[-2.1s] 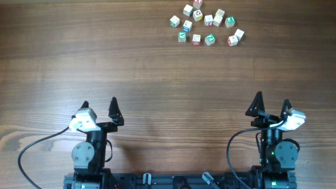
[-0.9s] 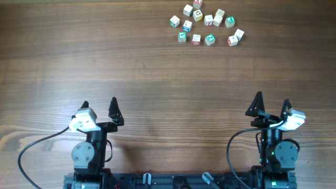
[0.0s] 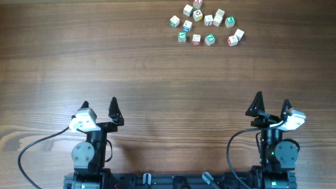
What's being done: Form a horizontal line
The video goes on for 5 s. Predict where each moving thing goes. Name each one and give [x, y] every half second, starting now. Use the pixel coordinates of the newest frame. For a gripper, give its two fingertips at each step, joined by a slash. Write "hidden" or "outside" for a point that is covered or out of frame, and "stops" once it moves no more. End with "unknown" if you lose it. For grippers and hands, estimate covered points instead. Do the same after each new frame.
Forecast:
robot's left gripper: [88, 102]/[114, 98] [88, 102]/[114, 98] [88, 102]/[114, 98] [88, 102]/[114, 98] [87, 102]/[114, 98] [96, 96]/[123, 99] [103, 87]/[130, 90] [116, 86]/[139, 90] [119, 66]/[141, 66] [124, 52]/[148, 53] [116, 50]/[142, 48]

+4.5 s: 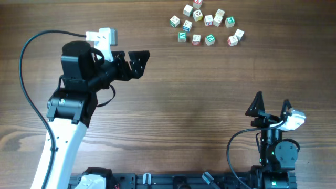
robot's left gripper: [124, 52]/[148, 53] [116, 50]/[142, 48] [137, 27]/[164, 28] [165, 11]/[191, 12] [179, 10]/[202, 11] [181, 18]/[201, 21] [181, 22]/[200, 25] [181, 21]/[199, 25] [183, 23]/[197, 26] [184, 23]/[195, 25] [186, 24]/[193, 26]

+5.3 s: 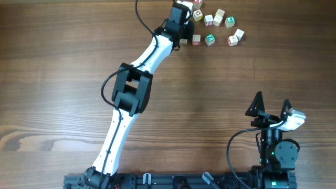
robot's left gripper: [187, 24]/[191, 25] [185, 9]/[191, 10] [171, 15]/[178, 16] [164, 46]/[169, 46] [171, 71]/[176, 70] [166, 70]/[170, 69] [163, 70]/[173, 69] [165, 71]/[176, 70] [154, 66]/[180, 65] [147, 73]/[174, 72] [134, 66]/[165, 63]

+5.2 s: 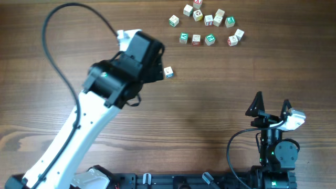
robot's left gripper: [119, 68]/[151, 64] [77, 79]/[106, 65] [56, 106]/[85, 88] [55, 113]/[84, 94] [54, 116]/[83, 98] [52, 125]/[82, 108] stops
robot's right gripper: [259, 92]/[285, 99] [259, 92]/[284, 99] [252, 92]/[258, 99] [236, 98]/[241, 101] [232, 95]/[240, 100] [223, 83]/[237, 93] [218, 79]/[230, 88] [220, 69]/[234, 75] [224, 50]/[240, 57] [224, 34]/[241, 41] [223, 17]/[242, 24]

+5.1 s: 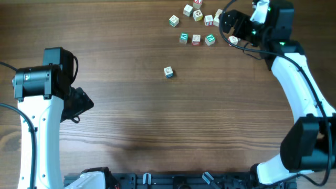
robot's right gripper: [220, 17]/[239, 23] outside/[233, 4] [192, 9]/[212, 12] [191, 13]/[211, 14] [193, 12]/[213, 14] [193, 11]/[212, 12] [197, 18]/[212, 18] [203, 20]/[209, 19] [205, 21]/[210, 21] [214, 10]/[221, 9] [211, 36]/[218, 36]

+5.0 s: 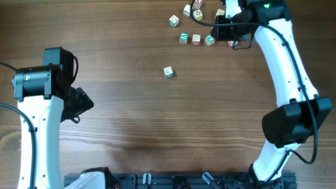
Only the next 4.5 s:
robot's right gripper: [211, 36]/[218, 36] [196, 64]/[202, 65] [185, 73]/[191, 73] [186, 73]/[192, 73] [183, 67]/[189, 67] [177, 69]/[186, 69] [179, 72]/[192, 72] [183, 55]/[198, 54] [190, 40]/[201, 40] [213, 17]/[224, 19]

